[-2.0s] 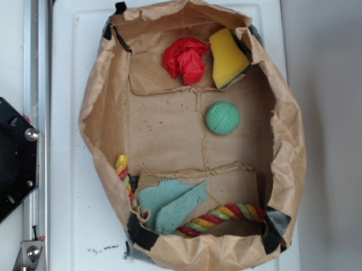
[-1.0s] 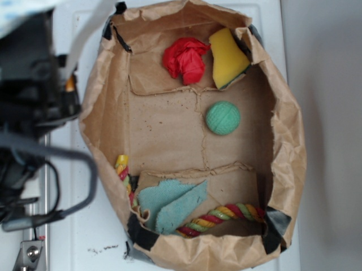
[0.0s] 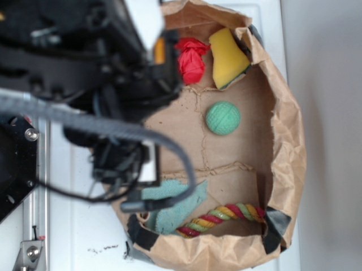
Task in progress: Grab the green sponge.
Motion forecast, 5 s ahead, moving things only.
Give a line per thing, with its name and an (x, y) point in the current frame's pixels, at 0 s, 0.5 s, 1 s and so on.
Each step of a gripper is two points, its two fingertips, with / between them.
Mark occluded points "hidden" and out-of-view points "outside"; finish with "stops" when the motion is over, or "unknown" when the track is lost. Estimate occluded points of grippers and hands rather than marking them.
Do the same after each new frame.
black robot gripper: (141, 169)/(143, 79) (190, 166)/(193, 84) (196, 161)/(203, 83) (198, 158)/(209, 81) (199, 156)/(212, 79) (192, 134)/(213, 64) (189, 124)/(214, 59) (191, 111)/(213, 46) (212, 105)/(233, 42) (220, 106)/(242, 46) (222, 105)/(244, 50)

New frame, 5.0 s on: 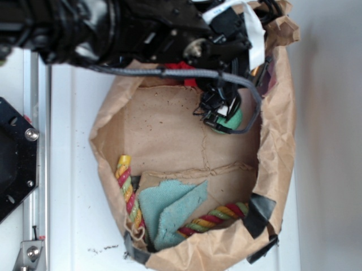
green ball: (226, 117) (226, 117) (224, 117) (222, 118) (223, 118) (224, 117) (218, 117) (218, 118) (217, 116) (213, 114) (214, 114)
crumpled red paper: (186, 64) (186, 63) (180, 59) (174, 54) (172, 53) (171, 54) (171, 53) (172, 53) (171, 53) (169, 51) (172, 53)
black robot gripper: (222, 105)/(244, 50) (226, 103)/(247, 49) (220, 99)/(238, 45) (214, 94)/(230, 41) (214, 92)/(228, 38) (215, 92)/(228, 35) (214, 99)/(228, 37) (207, 99)/(220, 36) (204, 98)/(218, 35) (201, 95)/(216, 34) (204, 97)/(217, 36)

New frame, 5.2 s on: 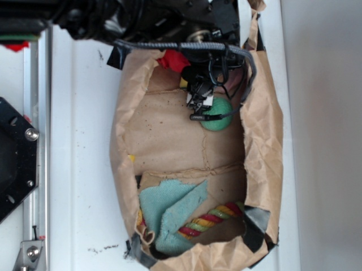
green ball: (215, 114) (216, 114) (217, 112) (218, 120) (219, 128) (220, 128) (218, 122) (214, 117) (217, 118) stops
crumpled red paper: (174, 54) (174, 54) (174, 54) (170, 52) (167, 50) hidden hidden hidden hidden hidden hidden
black robot gripper: (206, 98)/(218, 37) (206, 97)/(218, 37) (207, 95)/(219, 37) (206, 90)/(218, 40) (206, 85)/(216, 44) (203, 103)/(214, 54) (201, 125)/(214, 63) (201, 126)/(215, 62) (199, 120)/(217, 58) (197, 117)/(218, 55) (195, 117)/(218, 56)

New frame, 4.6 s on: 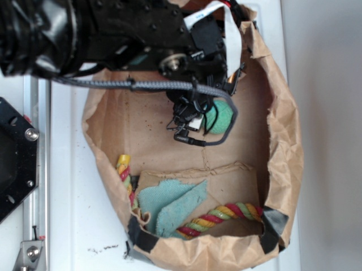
crumpled red paper: hidden hidden (171, 53) (171, 53) (171, 53) (171, 53) (171, 53) (171, 53) (170, 52) (164, 53) (156, 58)
black robot gripper: (196, 117)/(218, 56) (194, 116)/(218, 56) (193, 106)/(225, 52) (189, 92)/(227, 46) (186, 88)/(223, 49) (184, 88)/(222, 53) (185, 88)/(222, 56) (186, 88)/(222, 58) (187, 87)/(222, 57) (189, 94)/(223, 59) (203, 131)/(251, 97)

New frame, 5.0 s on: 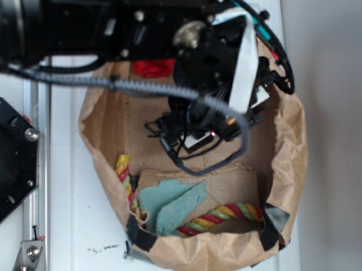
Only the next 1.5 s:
yellow and green sponge: hidden (232, 104) (224, 112) (216, 120)
crumpled red paper: (156, 58) (167, 54) hidden hidden
black robot gripper: (203, 131)/(251, 97) (214, 127)/(263, 96) (206, 143)/(249, 102) (197, 158)/(235, 109)

